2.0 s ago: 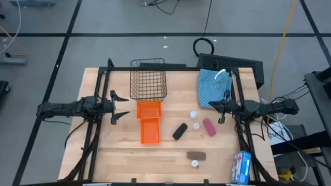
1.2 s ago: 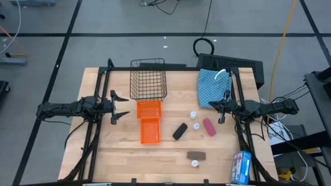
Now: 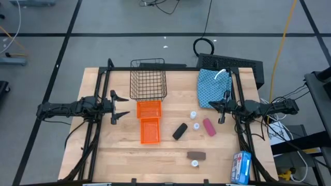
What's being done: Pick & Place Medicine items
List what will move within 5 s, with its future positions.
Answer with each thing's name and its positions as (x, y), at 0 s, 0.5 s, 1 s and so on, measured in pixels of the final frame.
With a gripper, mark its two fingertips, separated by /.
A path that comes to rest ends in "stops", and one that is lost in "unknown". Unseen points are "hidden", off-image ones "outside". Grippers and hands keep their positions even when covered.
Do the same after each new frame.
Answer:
robot's right gripper: (208, 103)/(208, 103) (208, 103)/(208, 103) (208, 103)/(208, 103) (208, 103)/(208, 103) (208, 103)/(208, 103) (208, 103)/(208, 103) (209, 102)/(209, 102) (215, 92)/(215, 92) (214, 84)/(217, 81) (207, 85)/(211, 80) (208, 90)/(214, 84)

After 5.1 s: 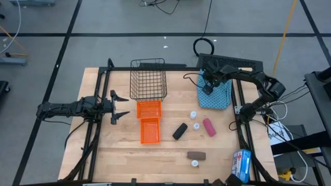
blue dotted cloth pouch: (214, 89) (215, 91) (215, 91) (213, 90) (209, 89) (205, 88) stops
robot's right gripper: (208, 89)/(214, 82) (211, 92)/(216, 86) (210, 91)/(217, 86) (210, 99)/(216, 94) (213, 97)/(213, 97) (204, 89)/(204, 89) (202, 83)/(202, 83) (200, 90)/(201, 89) (198, 104)/(200, 95) (201, 108)/(201, 99) (204, 103)/(204, 99)

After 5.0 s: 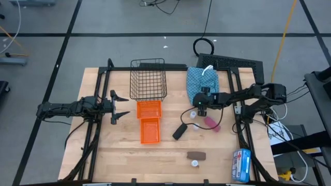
blue dotted cloth pouch: (203, 87) (202, 82) (195, 76) (186, 70) (185, 70) (185, 71) (183, 75) (181, 81) (179, 84) (180, 87) (181, 90)
robot's left gripper: (130, 101)/(130, 112) (130, 101)/(130, 112) (130, 101)/(130, 112) (130, 100)/(130, 111) (127, 101)/(125, 113) (125, 89)/(125, 96) (134, 84)/(138, 92) (166, 77)/(168, 89) (175, 76)/(175, 86) (179, 75)/(177, 84) (181, 81)/(179, 91)
robot's right gripper: (204, 103)/(204, 99) (201, 98)/(201, 97) (198, 80)/(198, 79) (196, 75)/(197, 74) (196, 75)/(197, 74) (197, 76)/(197, 75) (194, 80)/(194, 79) (191, 85)/(191, 84) (190, 88)/(191, 88) (189, 93)/(189, 92) (189, 91)/(189, 90)

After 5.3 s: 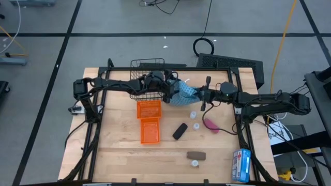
blue dotted cloth pouch: (181, 91) (182, 91) (183, 88) (186, 90) (191, 99) (196, 108) (196, 105) (194, 98) (193, 95) (192, 93) (189, 89)
robot's left gripper: (180, 80)/(180, 91) (180, 83)/(180, 90) (179, 75)/(179, 80) (169, 65)/(171, 72) (178, 84)/(175, 89) (174, 106)/(167, 110) (178, 108)/(171, 113) (179, 98)/(172, 105) (180, 91)/(169, 102) (185, 81)/(181, 95) (184, 84)/(180, 95)
robot's right gripper: (189, 90)/(190, 89) (189, 95)/(189, 94) (190, 92)/(191, 91) (200, 91)/(200, 90) (220, 100)/(220, 99) (223, 96)/(223, 95) (219, 88)/(220, 86) (216, 84)/(217, 82) (216, 82)/(217, 81) (209, 85)/(209, 84) (208, 87)/(208, 86)

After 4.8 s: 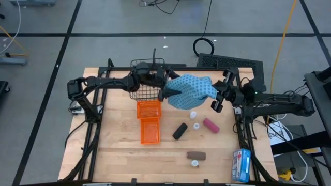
blue dotted cloth pouch: (191, 91) (185, 86) (180, 81) (167, 75) (150, 67) (141, 65) (143, 65) (146, 70) (150, 77) (154, 83) (155, 89)
black wire basket: (148, 81) (148, 81) (148, 81) (148, 81) (148, 81) (148, 81) (148, 81) (150, 82) (154, 85) (157, 90) (160, 91)
orange hinged plastic case: (149, 122) (149, 122) (149, 122) (149, 122) (149, 122) (149, 122) (149, 122) (149, 123) (150, 126) (150, 131) (150, 134)
robot's left gripper: (184, 79)/(181, 92) (185, 88)/(184, 93) (175, 79)/(175, 80) (149, 62)/(149, 62) (140, 56)/(140, 56) (144, 60)/(144, 60) (143, 58)/(144, 58) (150, 69)/(150, 70) (155, 87)/(155, 88) (156, 87)/(158, 91) (157, 92)/(158, 99)
robot's right gripper: (208, 89)/(209, 88) (206, 88)/(206, 87) (204, 89)/(205, 85) (201, 78)/(204, 72) (198, 79)/(202, 71) (194, 79)/(198, 72) stops

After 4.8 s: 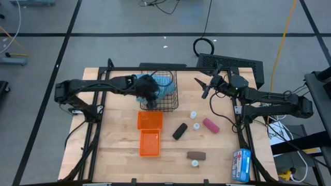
black wire basket: (159, 91) (160, 91) (160, 91) (160, 91) (160, 90) (160, 89) (157, 83) stops
robot's left gripper: (156, 92)/(158, 97) (158, 87)/(159, 94) (152, 74)/(154, 78) (160, 91)/(161, 92) (165, 96)/(165, 96) (161, 94)/(161, 94) (157, 89)/(157, 89) (159, 80)/(159, 80) (144, 89)/(144, 90) (138, 96)/(138, 97) (137, 94)/(137, 95)
robot's right gripper: (195, 77)/(199, 70) (195, 78)/(198, 71) (194, 78)/(198, 72) (194, 78)/(198, 72) (194, 78)/(198, 71) (194, 78)/(198, 72) (194, 78)/(198, 72) (194, 79)/(198, 72) (195, 85)/(198, 78) (197, 114)/(197, 106) (206, 121)/(207, 114)

